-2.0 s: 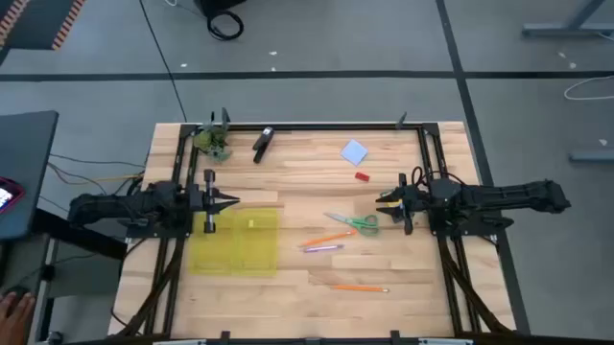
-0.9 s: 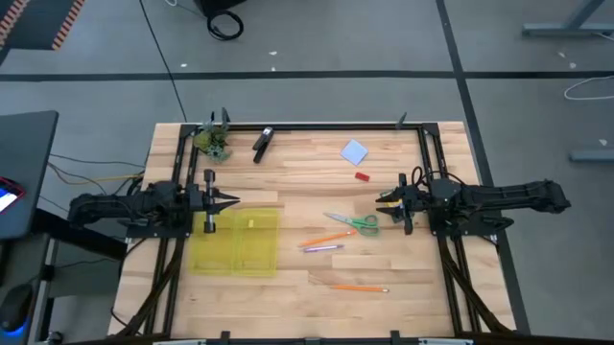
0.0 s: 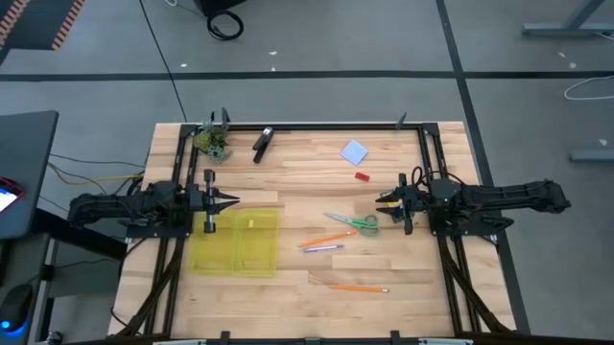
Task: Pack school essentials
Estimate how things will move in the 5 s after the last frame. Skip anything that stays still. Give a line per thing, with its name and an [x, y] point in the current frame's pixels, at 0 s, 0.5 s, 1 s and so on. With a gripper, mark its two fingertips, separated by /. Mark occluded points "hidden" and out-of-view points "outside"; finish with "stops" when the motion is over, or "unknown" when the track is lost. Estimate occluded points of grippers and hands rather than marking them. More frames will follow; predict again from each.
robot's right gripper: [375, 208]/[375, 201] [375, 208]/[375, 201] [376, 209]/[375, 201] [375, 200]/[375, 193] [371, 195]/[372, 188] [367, 201]/[368, 195] [363, 191]/[366, 186] [362, 183]/[366, 176] [359, 177]/[362, 170] stops

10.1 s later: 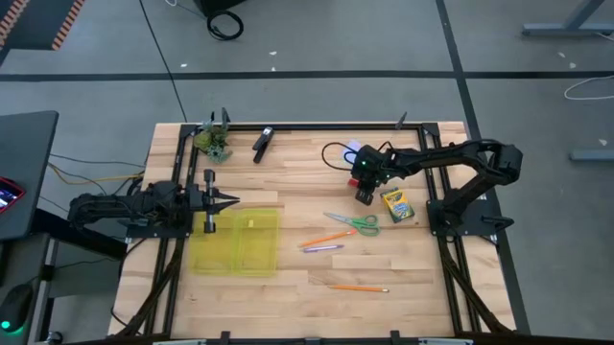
red eraser: [355, 183] [338, 191] [319, 194] [300, 200] [280, 207] [262, 215] [255, 222] [259, 222] [264, 219] [268, 219] [270, 220]
robot's right gripper: [357, 188]/[358, 184] [339, 195]/[340, 190] [322, 198]/[323, 193] [313, 202]/[313, 197] [285, 211]/[285, 206] [266, 218]/[266, 213] [259, 226]/[258, 220] [262, 224]/[262, 218] [270, 221]/[269, 215] stops

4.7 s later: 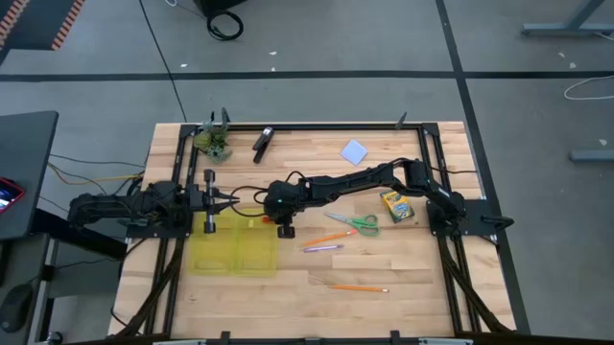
robot's right gripper: [270, 221]/[270, 215] [269, 221]/[269, 214] [267, 215]/[266, 208] [276, 214]/[274, 207] [296, 214]/[295, 207] [336, 220]/[337, 213] [351, 221]/[353, 209] [350, 223]/[354, 210] [352, 226]/[355, 213] [355, 226]/[359, 214] [359, 224]/[361, 218]

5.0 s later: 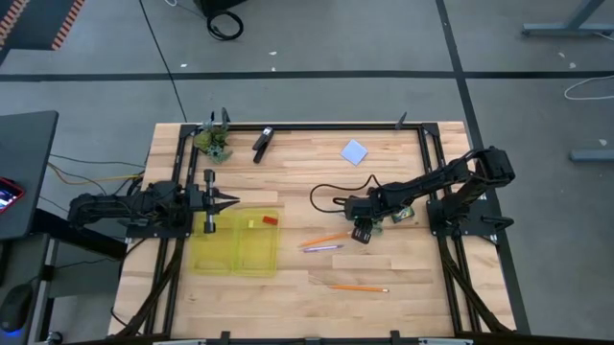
green-handled scissors: [361, 221] [359, 220] [348, 217] [334, 213] [320, 217] [307, 221] [284, 228] [258, 240] [251, 244] [261, 241] [267, 237]
robot's right gripper: [359, 224]/[361, 218] [356, 224]/[358, 217] [343, 221]/[345, 214] [327, 219]/[329, 211] [315, 224]/[316, 216] [304, 227]/[305, 218] [286, 229]/[286, 219] [247, 252]/[244, 242] [253, 248]/[247, 241] [266, 242]/[259, 238] [270, 235]/[263, 233]

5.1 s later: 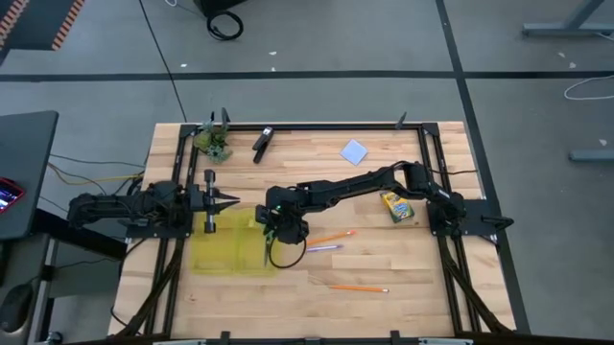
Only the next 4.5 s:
robot's right gripper: [272, 237]/[264, 235] [274, 238]/[264, 235] [273, 236]/[262, 233] [283, 233]/[273, 226] [297, 244]/[292, 237] [300, 259]/[296, 253] [299, 251]/[298, 245] [305, 255]/[304, 248] stops

